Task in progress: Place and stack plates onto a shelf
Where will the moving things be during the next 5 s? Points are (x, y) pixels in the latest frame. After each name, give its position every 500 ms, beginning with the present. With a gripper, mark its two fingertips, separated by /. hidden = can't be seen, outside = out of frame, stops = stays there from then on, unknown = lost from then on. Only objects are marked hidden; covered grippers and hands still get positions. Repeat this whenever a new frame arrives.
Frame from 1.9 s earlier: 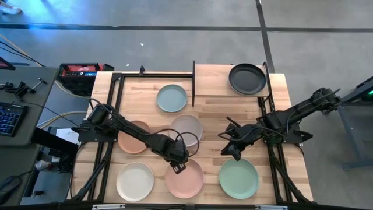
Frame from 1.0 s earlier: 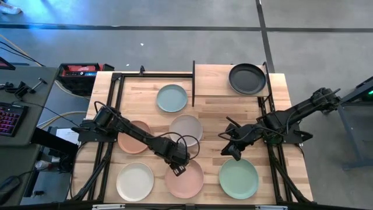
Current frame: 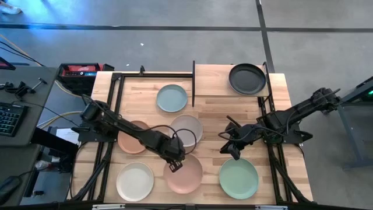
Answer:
pink plate: (183, 173) (180, 165) (180, 151) (183, 138) (188, 123) (188, 115) (190, 112) (191, 112) (192, 113) (193, 116) (195, 117)
robot's left gripper: (174, 157)/(174, 157) (170, 149)/(170, 149) (171, 134)/(171, 134) (172, 122)/(172, 122) (175, 106)/(175, 106) (174, 100)/(174, 100) (177, 100)/(177, 100) (177, 99)/(178, 99) (178, 101)/(179, 102) (179, 105)/(180, 106) (182, 106)/(182, 107)
robot's right gripper: (220, 152)/(221, 150) (214, 145)/(216, 141) (205, 128)/(205, 124) (205, 110)/(206, 105) (208, 107)/(211, 103) (204, 107)/(207, 102) (204, 105)/(208, 101) (206, 104)/(206, 104) (206, 105)/(206, 105) (208, 105)/(208, 105) (210, 105)/(210, 105)

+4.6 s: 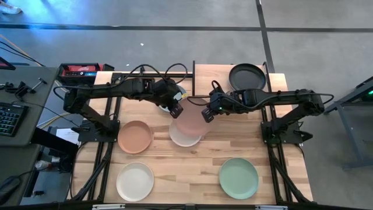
pink plate: (194, 116) (196, 117) (198, 118) (203, 113) (216, 96) (232, 76) (247, 69) (251, 71) (249, 74) (248, 75) (248, 77)
robot's left gripper: (179, 106)/(180, 106) (182, 106)/(182, 107) (184, 103)/(186, 105) (183, 100)/(185, 102) (182, 91)/(184, 93) (181, 86)/(182, 89) (178, 83)/(179, 86) stops
robot's right gripper: (208, 105)/(208, 105) (210, 106)/(210, 106) (212, 107)/(212, 107) (219, 101)/(219, 101) (231, 87)/(231, 87) (251, 73)/(251, 73) (263, 78)/(263, 78) (265, 81)/(265, 81) (263, 83)/(263, 83) stops

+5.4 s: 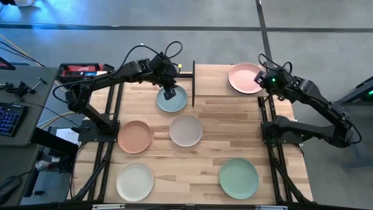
green plate: (239, 178) (239, 178) (239, 178) (239, 178) (239, 178) (239, 178) (239, 178) (239, 178) (237, 180) (232, 180) (227, 174)
robot's left gripper: (176, 83)/(177, 86) (170, 88)/(171, 90) (166, 100)/(168, 102) (164, 120)/(167, 123) (170, 137)/(172, 140) (173, 145)/(175, 148) stops
robot's right gripper: (260, 82)/(262, 84) (235, 89)/(237, 89) (227, 117)/(228, 115) (233, 139)/(234, 136) (237, 155)/(238, 152) (234, 160)/(234, 156) (231, 161)/(230, 158) (230, 163)/(229, 159) (231, 161)/(230, 161) (231, 161)/(231, 161) (230, 157)/(230, 157)

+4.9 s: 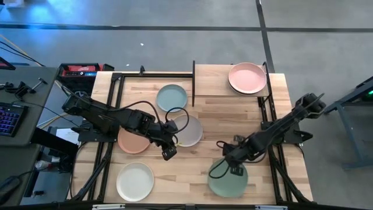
green plate: (228, 177) (221, 163) (220, 122) (236, 88) (248, 69) (249, 72) (248, 73) (247, 76) stops
robot's left gripper: (174, 144)/(175, 148) (176, 137)/(178, 140) (178, 117)/(180, 121) (179, 94)/(181, 97) (177, 85)/(179, 88) (177, 86)/(179, 90) (176, 86)/(178, 89) (176, 86)/(178, 89) (177, 85)/(179, 88) (171, 90)/(173, 93) (171, 97)/(172, 100)
robot's right gripper: (231, 159)/(231, 158) (231, 146)/(231, 146) (237, 114)/(237, 114) (253, 89)/(253, 89) (264, 77)/(264, 77) (265, 80)/(265, 80) (263, 82)/(263, 82) (260, 82)/(263, 84) (262, 83)/(264, 85) (251, 77)/(253, 78) (230, 80)/(231, 80)

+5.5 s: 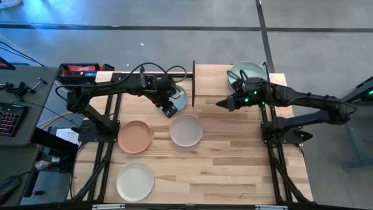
light grey plate: (186, 131) (186, 131) (186, 131) (186, 131) (186, 131) (187, 133) (188, 133) (184, 125) (181, 114) (180, 102) (179, 89)
robot's left gripper: (170, 107)/(172, 109) (169, 113)/(171, 116) (165, 119)/(168, 121) (170, 124)/(173, 125) (170, 126)/(173, 127) (173, 126)/(173, 126) (176, 123)/(176, 123) (172, 115)/(172, 115) (168, 98)/(168, 98) (160, 80)/(160, 80) (161, 76)/(161, 76)
robot's right gripper: (216, 104)/(217, 104) (214, 120)/(215, 119) (215, 126)/(216, 124) (215, 130)/(216, 128) (216, 131)/(217, 130) (216, 132)/(217, 130) (216, 131)/(217, 129) (210, 108)/(211, 104) (209, 87)/(211, 83) (203, 75)/(207, 71) (192, 78)/(196, 74)

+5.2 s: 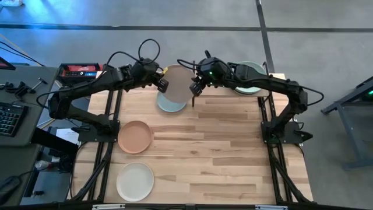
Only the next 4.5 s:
light grey plate: (178, 84) (181, 85) (185, 84) (190, 84) (195, 83) (201, 81) (207, 78) (212, 77) stops
robot's left gripper: (162, 75)/(162, 75) (166, 75)/(166, 75) (168, 75)/(169, 76) (170, 77)/(171, 79) (170, 73)/(173, 75) stops
robot's right gripper: (192, 79)/(196, 75) (194, 76)/(197, 74) (198, 75)/(198, 75) (199, 76)/(199, 76) (211, 68)/(211, 68) (227, 56)/(227, 56) (228, 62)/(228, 62) (226, 68)/(226, 68) (225, 70)/(225, 70) (224, 71)/(224, 71)

